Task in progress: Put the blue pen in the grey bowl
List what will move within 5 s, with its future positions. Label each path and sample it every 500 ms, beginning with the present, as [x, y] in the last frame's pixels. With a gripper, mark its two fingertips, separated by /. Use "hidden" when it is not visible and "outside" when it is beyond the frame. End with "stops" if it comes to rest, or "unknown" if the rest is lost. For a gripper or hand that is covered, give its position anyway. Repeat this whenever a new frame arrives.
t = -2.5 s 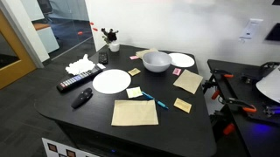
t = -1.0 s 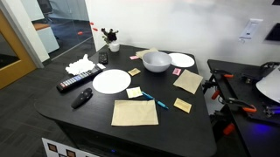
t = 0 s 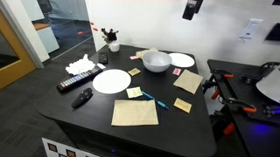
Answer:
gripper: [193, 12]/[187, 18] [177, 40]/[163, 44] [175, 53]/[158, 58] [171, 64]/[155, 71] [170, 73]/[155, 81] [163, 77]/[148, 86] [159, 83]/[146, 93] [159, 86]/[146, 95] [159, 87]/[146, 96] [157, 89]/[148, 97] [153, 93]/[150, 95]

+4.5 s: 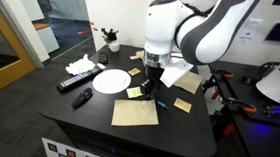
blue pen: [155, 100] [156, 99] [156, 95] [158, 71] [159, 47] [160, 43] [161, 48] [159, 54] [159, 56] [157, 64] [155, 64]
gripper: [157, 90]/[148, 97] [153, 93]/[150, 95] [151, 92]/[149, 94] [148, 68]/[145, 69] [154, 43]/[152, 44] [155, 38]/[153, 39] [157, 44]/[155, 45] [156, 51]/[154, 52] [156, 53]/[154, 53] [158, 50]/[150, 52] [157, 40]/[144, 43]

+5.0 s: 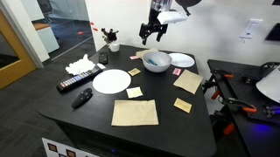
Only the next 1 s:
gripper: [157, 40]/[144, 43] [162, 25]/[149, 25] [171, 18]/[158, 18]

